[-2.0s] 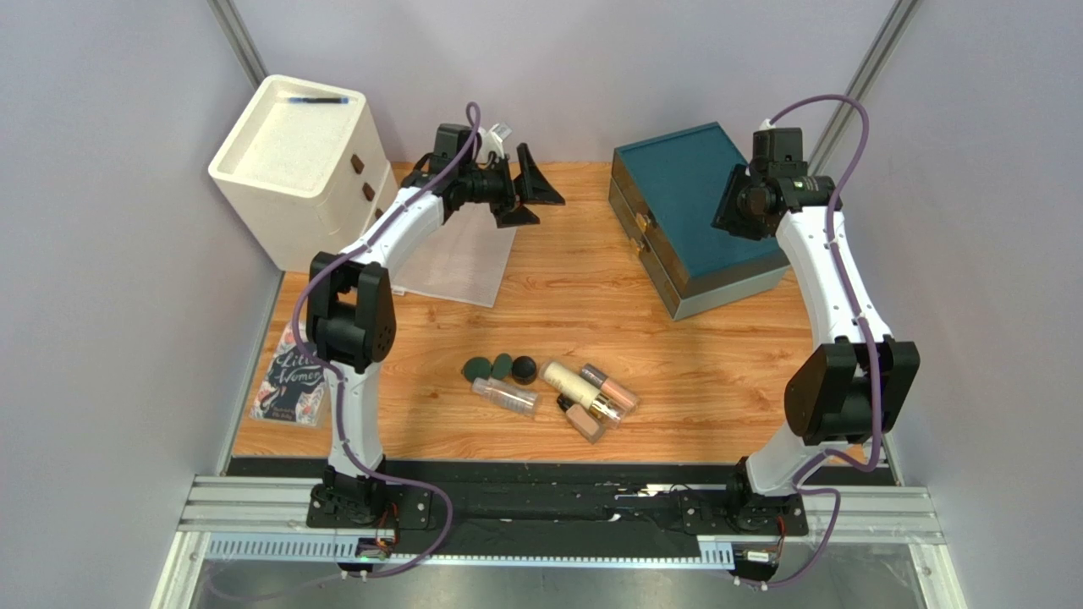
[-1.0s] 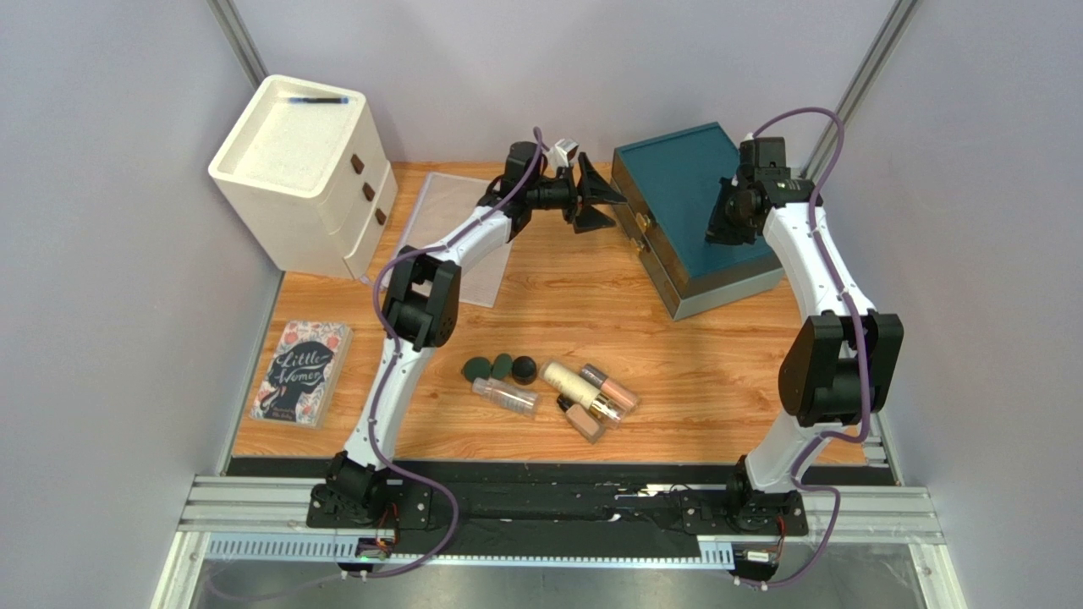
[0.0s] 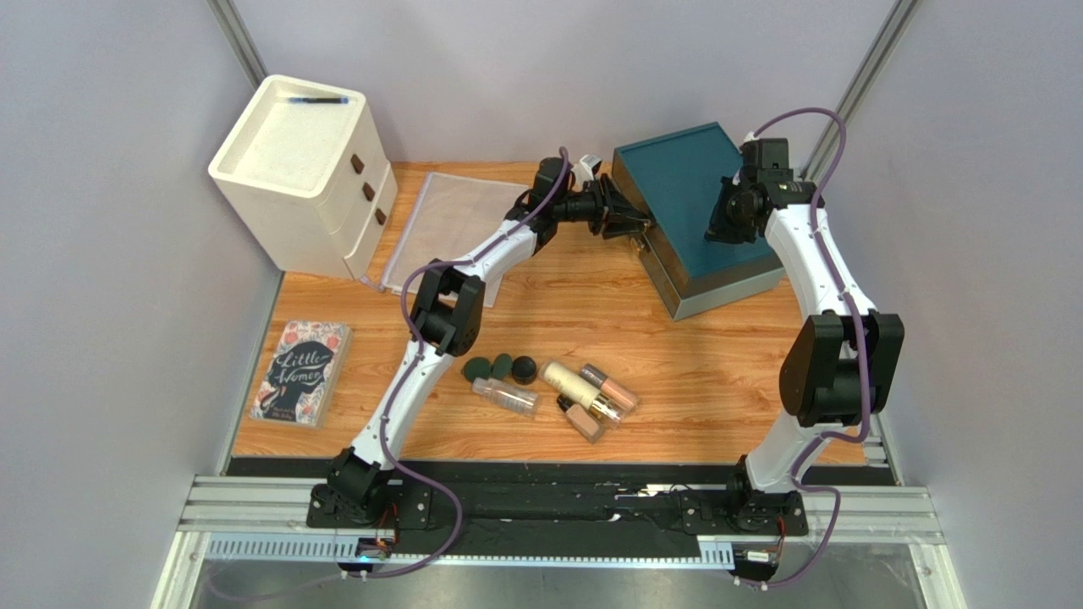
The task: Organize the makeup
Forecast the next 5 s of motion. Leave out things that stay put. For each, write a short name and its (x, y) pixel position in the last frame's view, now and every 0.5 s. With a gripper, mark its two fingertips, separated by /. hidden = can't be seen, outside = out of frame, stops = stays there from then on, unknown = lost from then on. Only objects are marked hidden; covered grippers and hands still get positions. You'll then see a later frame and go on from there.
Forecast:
clear upper drawer: (684, 217) (683, 217) (669, 221) (645, 229) (635, 233) stops
clear plastic bottle: (506, 396) (506, 396) (506, 396) (506, 396) (506, 396) (506, 396) (506, 396) (506, 396) (498, 418) (498, 421) (508, 408)
left gripper: (645, 228)/(650, 220) (644, 229)/(649, 222) (622, 237)/(627, 230) (593, 245)/(600, 238) (558, 254)/(572, 244) (531, 306)/(550, 313) (521, 362)/(541, 369) (515, 403)/(535, 399) (516, 416)/(528, 413) (515, 419)/(525, 416) (524, 404)/(535, 401)

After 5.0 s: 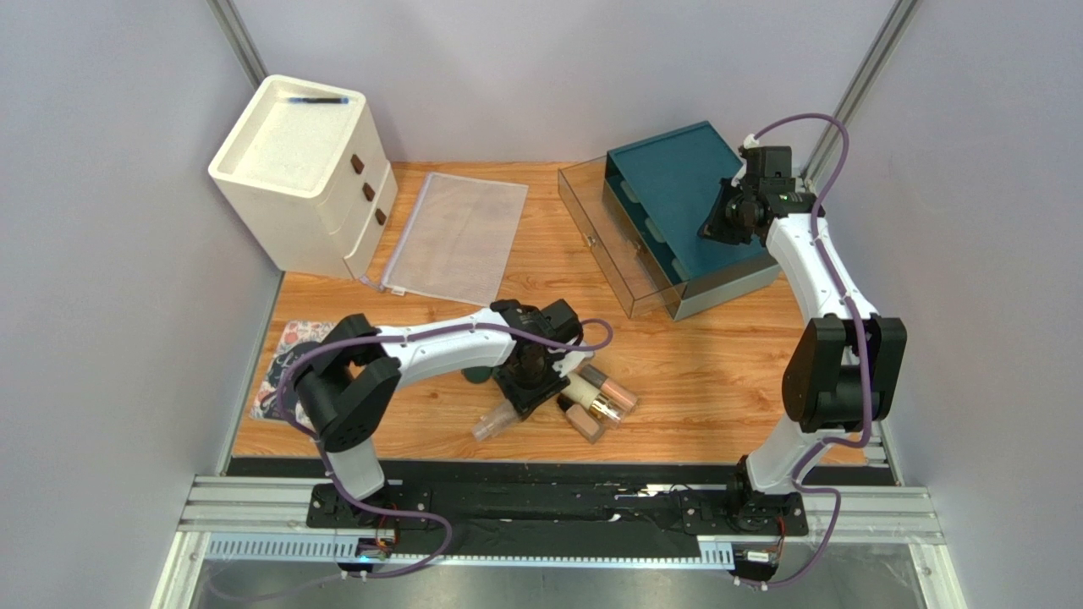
clear plastic bottle: (501, 418) (612, 272) (631, 231) (648, 268) (644, 272) stops
left gripper: (518, 414)/(528, 411) (609, 258)/(631, 259) (623, 216)/(645, 211) (623, 216)/(652, 208) (584, 238)/(616, 237) (559, 330)/(584, 339) (563, 402)/(585, 396) (577, 440)/(603, 428) (570, 422)/(603, 430) (546, 450)/(591, 451) (565, 444)/(607, 435)

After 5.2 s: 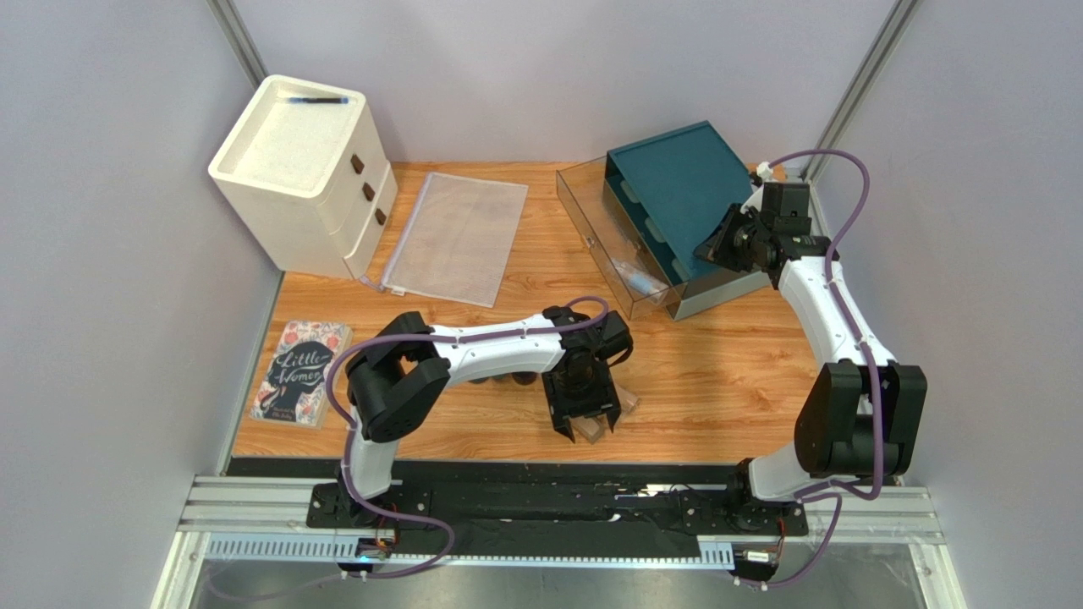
small foundation bottle with black cap: (582, 420) (575, 422) (565, 426) (560, 425) hidden (626, 244) (638, 239) (652, 237) stops
peach tube with gray cap: (609, 387) (616, 376) (625, 362) (624, 364) (618, 371) (616, 376) (618, 373) (618, 373) (618, 372) (618, 372) hidden
left gripper: (572, 442)/(613, 430) (564, 440)/(597, 431) (554, 439)/(578, 435) (551, 409)/(577, 407) (575, 321)/(602, 315) (615, 254)/(636, 242) (618, 243)/(641, 229) (602, 254)/(632, 243) (587, 337)/(626, 325) (601, 422)/(655, 392) (600, 429)/(656, 407)

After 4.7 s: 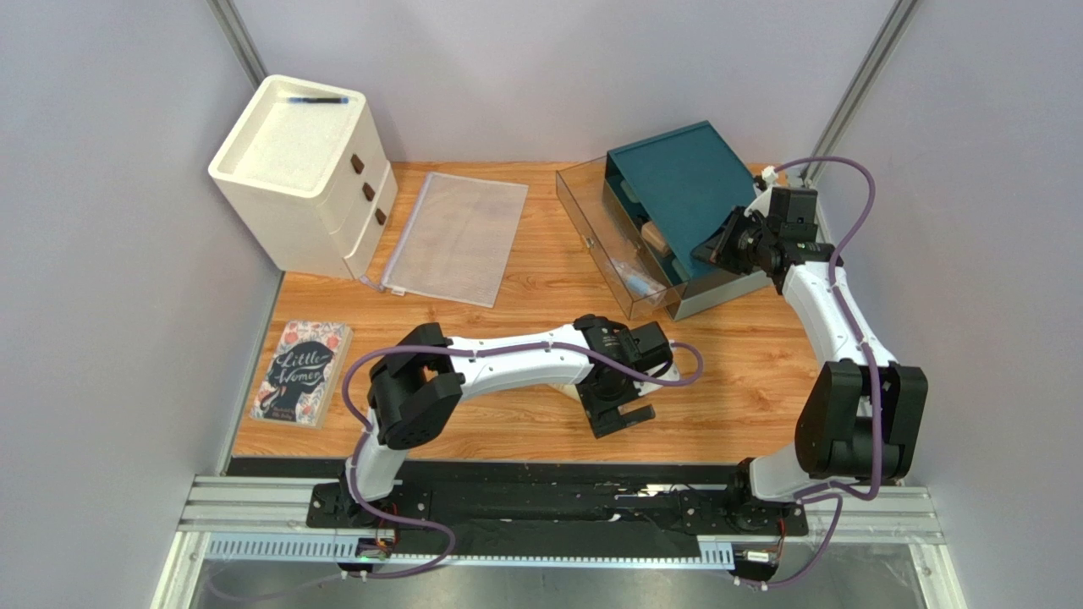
cream bottle with gold cap: (582, 387) (582, 387) (575, 415) (560, 410) (582, 310) (627, 249) (634, 234) (637, 234) (637, 238) (625, 244) (622, 246)
left gripper: (597, 436)/(655, 413) (602, 423)/(658, 402) (601, 426)/(620, 413) (585, 418)/(599, 405) (584, 296)/(607, 294) (611, 227)/(639, 220) (611, 219)/(638, 205) (601, 226)/(628, 203) (590, 219)/(621, 207) (624, 323)/(648, 317) (634, 387)/(672, 374)

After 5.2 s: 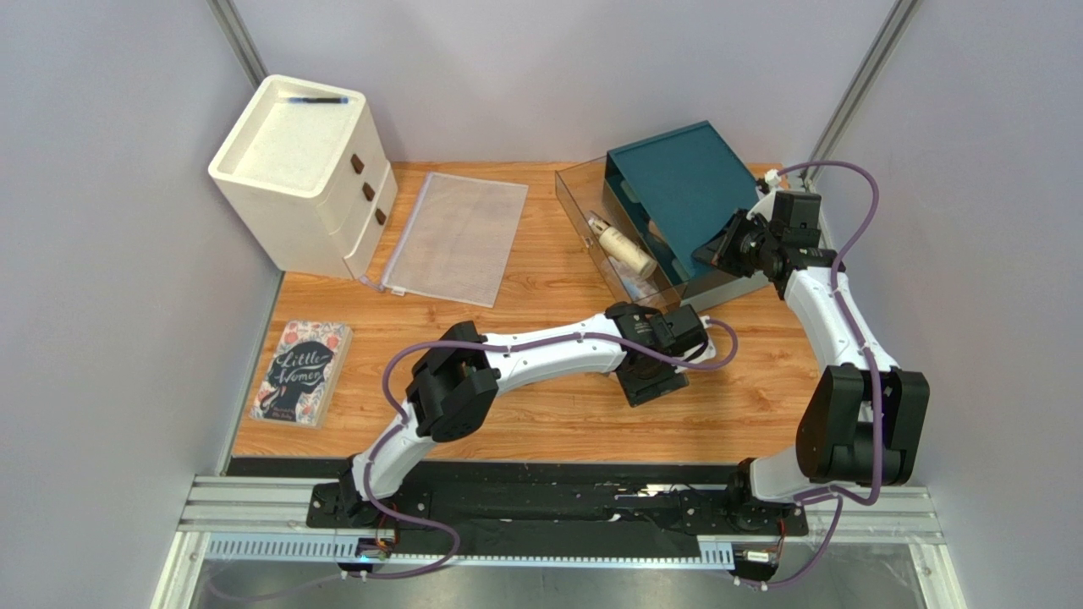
peach tube with gray cap: hidden (613, 388) (611, 395) (618, 349) (624, 258) (644, 220) (628, 216) stops
left gripper: (633, 404)/(680, 387) (632, 409)/(670, 394) (624, 400)/(636, 393) (623, 345)/(638, 341) (612, 245)/(634, 238) (626, 207)/(645, 195) (602, 203)/(619, 187) (595, 202)/(612, 185) (578, 225)/(584, 219) (573, 246)/(578, 241) (613, 247)/(618, 242)

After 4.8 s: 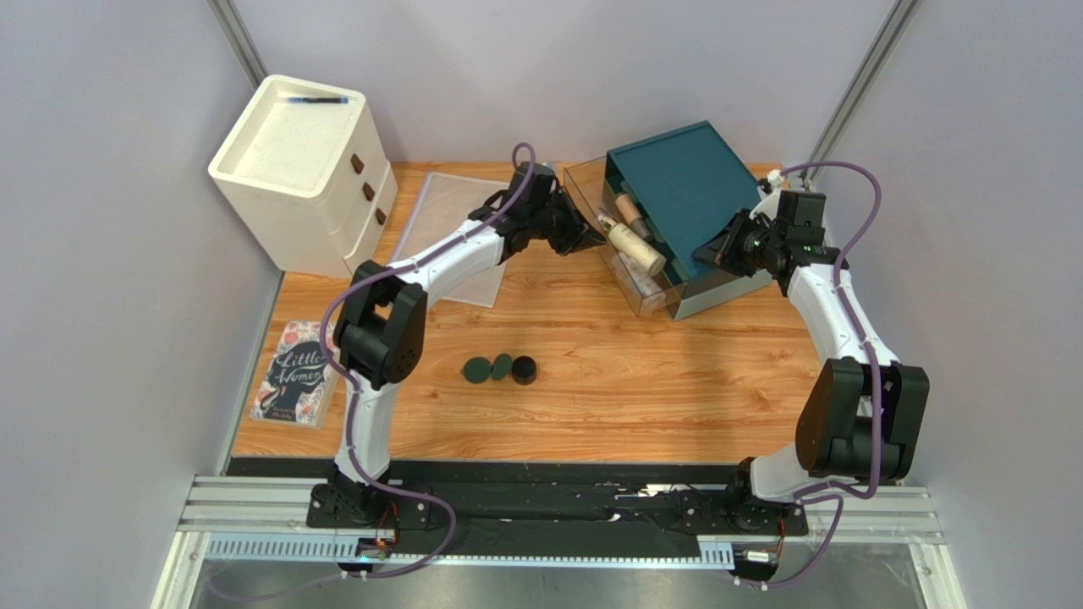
clear upper drawer: (641, 230) (665, 222) (680, 217) stops
clear lower drawer: (679, 239) (679, 239) (679, 239) (679, 239) (679, 239) (679, 239) (679, 239) (679, 239) (660, 246) (628, 259) (621, 263)
left gripper: (599, 244)/(604, 239) (633, 252)/(639, 246) (655, 257)/(660, 250) (638, 272)/(653, 257) (626, 262)/(644, 245) (624, 261)/(640, 244) (622, 262)/(637, 245) (625, 252)/(635, 242) (609, 257)/(616, 250) (575, 271)/(582, 264) (543, 266)/(562, 258)

